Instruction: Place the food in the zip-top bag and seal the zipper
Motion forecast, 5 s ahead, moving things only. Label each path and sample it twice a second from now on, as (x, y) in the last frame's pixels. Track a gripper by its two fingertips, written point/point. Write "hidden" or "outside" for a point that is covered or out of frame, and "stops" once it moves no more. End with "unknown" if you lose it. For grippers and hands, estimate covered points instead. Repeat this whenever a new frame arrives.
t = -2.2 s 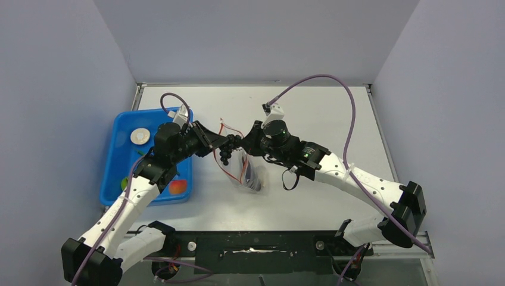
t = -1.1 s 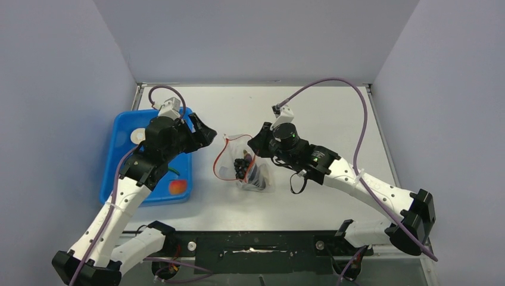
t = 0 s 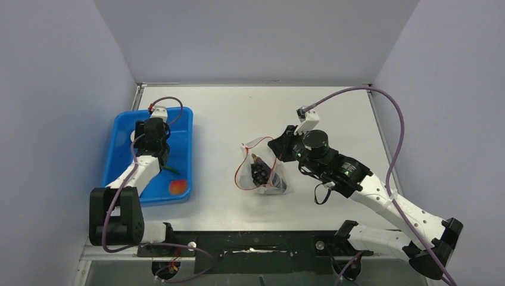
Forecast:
dark grape bunch: (260, 174) (264, 171) (264, 171) (265, 169) (265, 170) (267, 171) (268, 171) (266, 170) (264, 167) (262, 164) (261, 163)
brown and white mushroom: (140, 137) (140, 137) (140, 137) (140, 136) (140, 132) (140, 124) hidden (167, 128) (200, 135) (227, 146) (248, 156)
gray toy fish: (277, 180) (283, 178) (283, 178) (284, 176) (283, 178) (287, 178) (287, 177) (286, 177) (282, 175) (280, 173) (278, 173)
robot's left gripper: (137, 138)/(152, 138) (141, 142)/(155, 144) (141, 138)/(152, 140) (143, 136)/(146, 137) (142, 134)/(145, 134) (142, 127)/(144, 127) (150, 122)/(153, 122) (165, 131)/(168, 131) (194, 138)/(196, 138) (230, 153)/(231, 154) (241, 156)/(243, 157)

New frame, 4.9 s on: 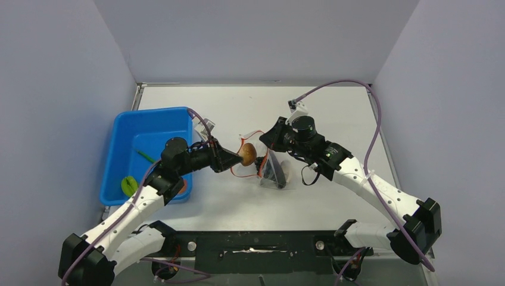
brown and white mushroom: (247, 154) (253, 164) (256, 168) (256, 172) (257, 172) (258, 173) (262, 175) stops
robot's left gripper: (241, 156)/(242, 157) (241, 156)/(244, 158) (231, 153)/(243, 157) (199, 142)/(218, 140) (152, 145)/(163, 138) (137, 164)/(143, 157) (142, 167)/(147, 160) (142, 162)/(147, 155) (143, 159)/(146, 155) (145, 158)/(147, 156) (141, 152)/(143, 150)
robot's right gripper: (261, 137)/(262, 138) (260, 137)/(262, 137) (262, 137)/(263, 137) (265, 143)/(266, 143) (267, 142)/(269, 142) (269, 143)/(270, 143) (273, 142)/(275, 142) stops

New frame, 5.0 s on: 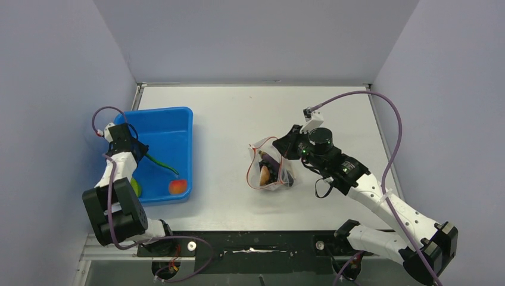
clear zip-top bag with red zipper: (270, 165) (268, 165) (265, 164) (262, 161) (262, 161) (260, 162) (259, 162) (254, 164) (252, 168) (255, 171) (257, 166)
dark grape bunch: (267, 169) (266, 169) (264, 167) (261, 163) (261, 163) (259, 163) (257, 164) hidden hidden (250, 172) hidden
brown and white mushroom: (264, 175) (264, 175) (260, 173) (256, 168) (255, 169) (253, 170) (251, 171) (249, 172) (249, 179) (251, 179) (253, 177)
long green chili pepper: (158, 161) (159, 154) (166, 137) (190, 124) (220, 131) (230, 141) (240, 151) (248, 162) (251, 170) (252, 158) (254, 158)
purple eggplant: (271, 164) (270, 164) (269, 164) (268, 162) (268, 162) (265, 163) (263, 164) (259, 167) stops
gray toy fish: (287, 176) (286, 175) (283, 173) (279, 172) (279, 172) (277, 173) (276, 173) (270, 178) (264, 184) (270, 183) (274, 177)
robot's left gripper: (141, 152)/(143, 150) (142, 142)/(144, 139) (153, 121)/(155, 119) (179, 104)/(181, 103) (219, 112)/(221, 113) (235, 125)/(237, 126) (246, 136)/(248, 138) (253, 156)/(255, 160) (257, 166)/(258, 170) (254, 148)/(256, 151) (252, 145)/(254, 147)
robot's right gripper: (274, 142)/(276, 142) (269, 144)/(271, 145) (264, 142)/(266, 142) (262, 137)/(264, 138) (261, 138)/(262, 138) (258, 138)/(259, 138) (255, 139)/(256, 140) (256, 141)/(257, 141) (256, 146)/(257, 146) (256, 147)/(257, 148) (256, 139)/(258, 139)

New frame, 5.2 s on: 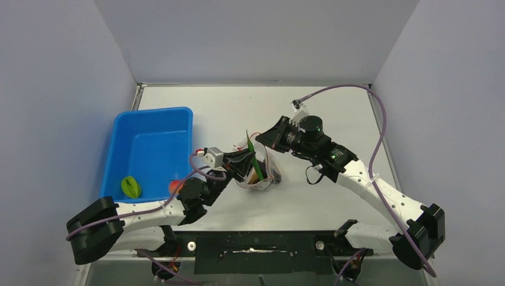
clear zip-top bag with red zipper: (257, 164) (258, 161) (266, 155) (263, 160) (266, 167) stops
dark grape bunch: hidden hidden (263, 155) (259, 162) (261, 171) (262, 171) (263, 171) (263, 170) (260, 167) stops
brown and white mushroom: (253, 176) (254, 172) (264, 165) (260, 169) (263, 178) (263, 178) stops
long green chili pepper: (254, 159) (248, 157) (241, 163) (237, 166) (246, 185) (246, 185) (250, 186) (248, 183) (264, 185) stops
purple eggplant: (262, 168) (261, 165) (270, 156) (266, 158) (266, 167) (266, 166) (267, 167) (267, 167) (267, 164) stops
gray toy fish: (275, 175) (275, 174) (284, 166) (279, 173) (283, 177) (284, 177) (285, 175) (285, 175) (285, 175) hidden hidden
robot's left gripper: (252, 149)/(254, 150) (244, 146)/(256, 153) (231, 149)/(243, 153) (231, 158)/(243, 162) (236, 155)/(246, 159) (233, 155)/(242, 158) (242, 155)/(252, 160) (248, 158)/(253, 160) (249, 154)/(250, 155) stops
robot's right gripper: (257, 138)/(258, 138) (258, 136)/(260, 136) (266, 132)/(267, 132) (266, 136)/(267, 137) (266, 144)/(267, 144) (266, 144)/(267, 144) (266, 143)/(267, 143) (266, 142)/(267, 143) (274, 136)/(282, 133) (259, 177)/(261, 165) (253, 186)/(253, 174)

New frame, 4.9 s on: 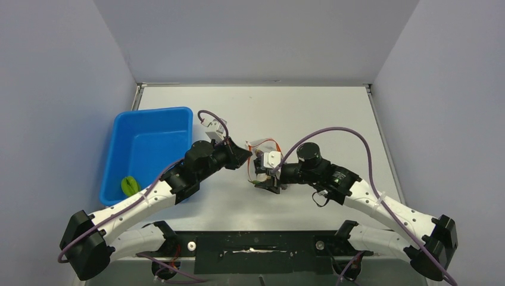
clear zip-top bag with red zipper: (267, 164) (268, 164) (269, 165) (270, 166) (273, 168) (273, 168) (270, 167) (269, 166) (270, 166) (277, 165) (277, 154)
dark grape bunch: (260, 165) (260, 165) (261, 166) (261, 166) hidden hidden (268, 176) (267, 176) (270, 176) (282, 176) (277, 164)
brown and white mushroom: (264, 174) (264, 174) (265, 176) (265, 175) (266, 172) (265, 172) (263, 173) (263, 174) (265, 175) (274, 178) (272, 164)
long green chili pepper: (264, 182) (264, 180) (269, 169) (272, 169) (272, 170) (271, 169) (267, 168) (268, 168) (269, 168) (276, 167) (274, 155)
purple eggplant: (266, 161) hidden (271, 166) (272, 166) hidden hidden (270, 164) (270, 164) (272, 165) (276, 164) (277, 151)
gray toy fish: hidden hidden (284, 175) (285, 175) hidden hidden (282, 178) (282, 177) (283, 174) (288, 164) (295, 164)
robot's left gripper: (251, 152)/(251, 152) (251, 152)/(251, 152) (251, 153)/(252, 153) (252, 152)/(252, 152) (252, 151)/(253, 151) (252, 149)/(253, 149) (251, 148)/(252, 149) (252, 148)/(253, 148) (248, 144)/(254, 145) (214, 133)/(232, 134) (171, 148)/(192, 143)
robot's right gripper: (254, 185)/(255, 173) (249, 180)/(249, 178) (256, 155)/(257, 153) (262, 157)/(263, 155) (257, 155)/(258, 153) (263, 159)/(270, 151) (274, 153)/(284, 146) (279, 157)/(288, 152) (281, 154)/(283, 153) (283, 143)/(285, 143) (284, 133)/(286, 133)

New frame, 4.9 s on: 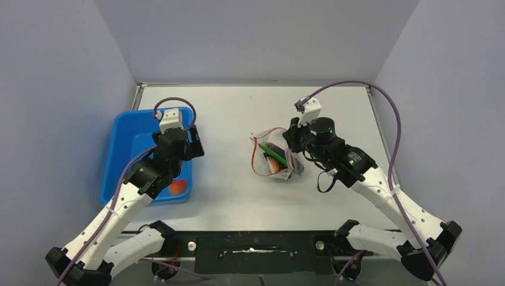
clear zip-top bag with red zipper: (277, 154) (278, 153) (281, 145) (283, 140) (284, 140) (286, 138) (286, 139) (285, 141) (281, 144) (278, 147) (276, 147)
dark grape bunch: (278, 164) (275, 159) (276, 152) (275, 145) (277, 146) (279, 143) (279, 144) (278, 146) (274, 150) stops
brown and white mushroom: (272, 164) (274, 164) (278, 157) (277, 150) (279, 151) (282, 148) (281, 149) (280, 150) (275, 154) stops
long green chili pepper: (274, 155) (275, 153) (278, 146) (277, 140) (279, 141) (282, 138) (282, 138) (280, 140) (276, 144) (273, 144) (271, 144)
orange-red peach: (178, 187) (178, 187) (178, 187) (178, 187) (178, 187) (180, 186) (182, 183) (177, 167) (176, 149) (198, 132) (214, 125)
purple eggplant: (277, 151) (278, 151) (281, 144) (281, 140) (283, 141) (286, 138) (286, 138) (284, 140) (280, 145) stops
gray toy fish: (295, 164) (292, 164) (298, 157) (298, 156) (300, 157) (302, 154) (302, 156) (301, 158) (297, 162) stops
robot's left gripper: (177, 145)/(198, 141) (159, 163)/(175, 153) (161, 158)/(173, 144) (163, 168)/(174, 152) (172, 186)/(184, 170) (172, 193)/(184, 178) (173, 188)/(182, 177) (166, 169)/(175, 158) (164, 151)/(174, 140) (188, 133)/(198, 123) (213, 122)/(223, 114)
robot's right gripper: (284, 134)/(286, 133) (288, 135)/(290, 134) (289, 123)/(290, 123) (289, 116)/(291, 115) (293, 116)/(295, 116) (295, 116)/(297, 115) (295, 115)/(297, 115) (294, 118)/(295, 117) (289, 121)/(290, 121) (285, 125)/(287, 125) (281, 124)/(283, 124)

